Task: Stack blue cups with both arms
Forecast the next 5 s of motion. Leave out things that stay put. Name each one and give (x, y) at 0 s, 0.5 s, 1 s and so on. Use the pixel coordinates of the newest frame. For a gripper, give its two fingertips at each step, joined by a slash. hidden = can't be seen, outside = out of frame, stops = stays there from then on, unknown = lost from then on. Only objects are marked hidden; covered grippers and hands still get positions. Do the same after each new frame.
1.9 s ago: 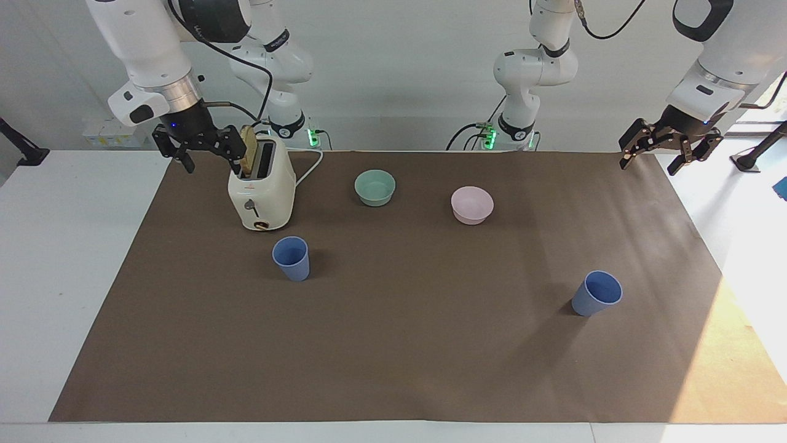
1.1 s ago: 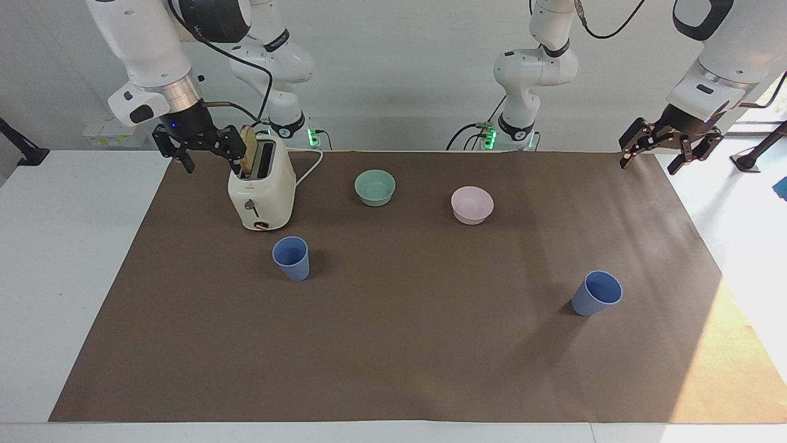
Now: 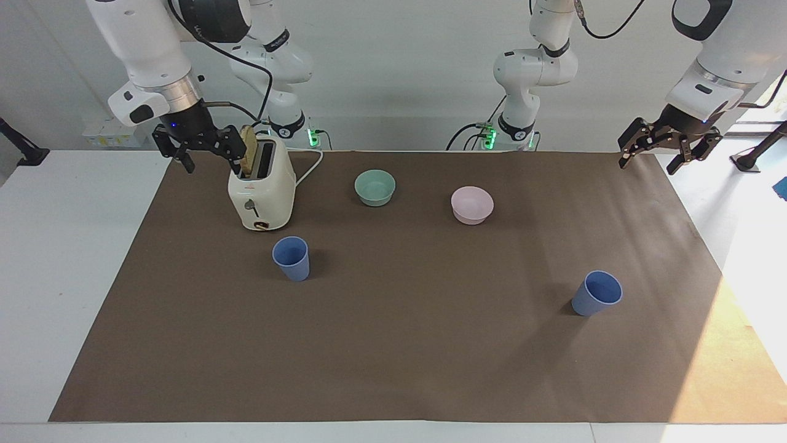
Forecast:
robot's left gripper: (625, 166)/(670, 170) (625, 166)/(670, 170) (627, 168)/(672, 172) (627, 172)/(672, 176) (629, 195)/(674, 199) (629, 231)/(673, 235) (613, 264)/(652, 269) (611, 281)/(644, 284) (606, 294)/(633, 296) (609, 294)/(610, 294) (558, 279)/(559, 279)

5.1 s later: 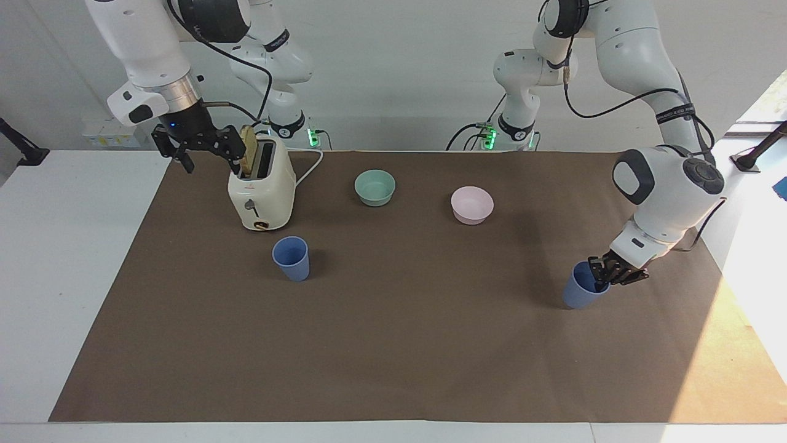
blue cup: (585, 284) (484, 260) (446, 244) (437, 239) stops
blue cup: (291, 258) (291, 258) (291, 258) (291, 258) (291, 258) (291, 258) (291, 258) (291, 258) (293, 258) (385, 232) (435, 215)
robot's left gripper: (536, 276)/(538, 276) (465, 256)/(467, 256) (448, 246)/(451, 246) (437, 237)/(467, 243) (504, 224)/(541, 230) (589, 209)/(632, 213) (618, 184)/(663, 187) (628, 173)/(672, 176) stops
robot's right gripper: (193, 170)/(236, 171) (193, 170)/(236, 171) (193, 170)/(236, 171) (197, 176)/(239, 178) (229, 224)/(267, 224) (251, 247)/(286, 246) (261, 252)/(282, 251) (273, 254)/(275, 254) (295, 242)/(297, 241) (367, 226)/(369, 226) (416, 209)/(418, 209)

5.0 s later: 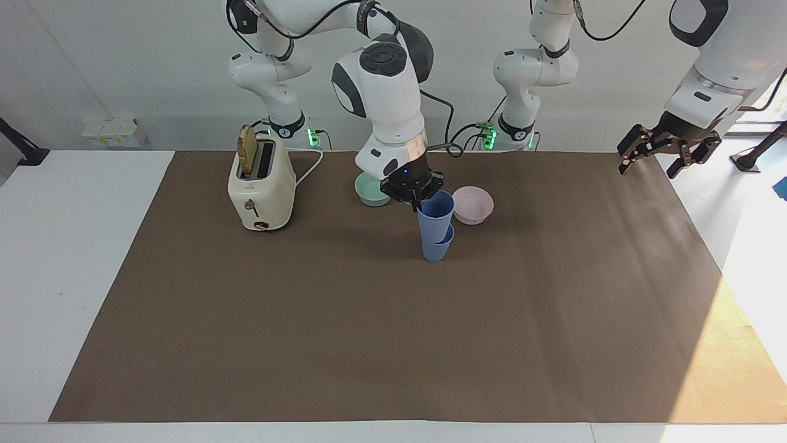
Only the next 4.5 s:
blue cup: (434, 215) (440, 215) (439, 217) (438, 223) (437, 232) stops
robot's right gripper: (415, 210)/(417, 210) (422, 209)/(424, 209) (421, 210)/(423, 210) (418, 215)/(427, 215) (391, 216)/(428, 213) (306, 205)/(349, 199) (216, 192)/(262, 188) (197, 174)/(242, 173) (197, 183)/(241, 182) (202, 182)/(245, 182)

